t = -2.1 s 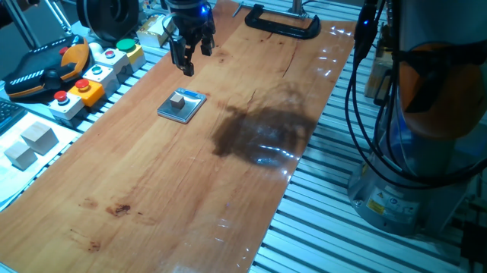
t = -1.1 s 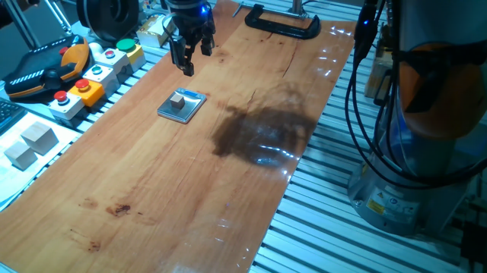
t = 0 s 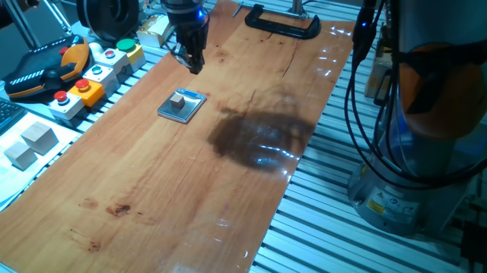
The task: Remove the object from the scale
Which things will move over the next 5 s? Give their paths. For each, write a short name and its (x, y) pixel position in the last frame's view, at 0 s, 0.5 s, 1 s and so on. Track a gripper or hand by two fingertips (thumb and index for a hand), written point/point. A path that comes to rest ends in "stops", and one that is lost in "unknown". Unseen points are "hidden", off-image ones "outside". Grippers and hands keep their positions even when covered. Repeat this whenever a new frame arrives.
human hand: outside (33, 7)/(37, 4) (34, 10)/(38, 7) (34, 14)/(40, 10) (34, 17)/(40, 13) (34, 17)/(40, 13) (35, 17)/(41, 13) (36, 13)/(42, 9) (37, 7)/(43, 3) stops
gripper: (196, 72)/(197, 70) (193, 76)/(193, 76) (190, 82)/(190, 81) (189, 90)/(189, 90) (188, 93)/(188, 93) (188, 91)/(188, 91) (187, 92)/(187, 92) (187, 92)/(187, 92) (187, 92)/(187, 92) (187, 92)/(187, 92) (181, 89)/(181, 88)

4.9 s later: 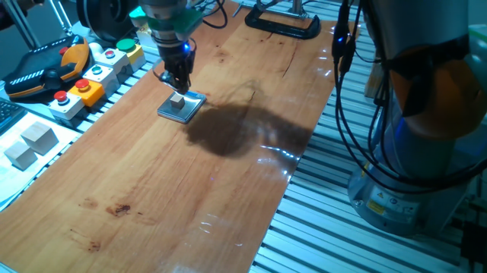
gripper: (181, 89)/(181, 88) (179, 89)/(179, 89) (173, 95)/(181, 87) (170, 99)/(183, 86) (170, 100)/(183, 87) (171, 102)/(184, 90) (172, 105)/(184, 93) (173, 106)/(183, 95) (173, 106)/(182, 97) (175, 103)/(180, 97) (170, 104)/(176, 97)

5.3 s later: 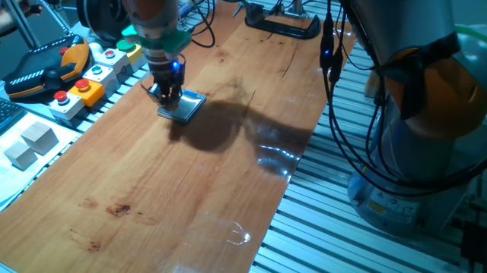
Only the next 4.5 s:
small wooden cube: (171, 104) (164, 116) (163, 126) (162, 132) stops
human hand: (35, 11)/(41, 8) (30, 17)/(37, 14) (27, 16)/(32, 11) (24, 15)/(29, 10) (23, 16)/(28, 10) (18, 16)/(24, 10) (9, 17)/(15, 11) outside outside outside
gripper: (167, 108)/(174, 101) (161, 118)/(168, 111) (159, 128)/(166, 121) (158, 133)/(165, 127) (158, 135)/(165, 129) (155, 136)/(167, 126) (157, 120)/(169, 111) (169, 99)/(173, 95) (179, 81)/(179, 81) (183, 76)/(183, 76)

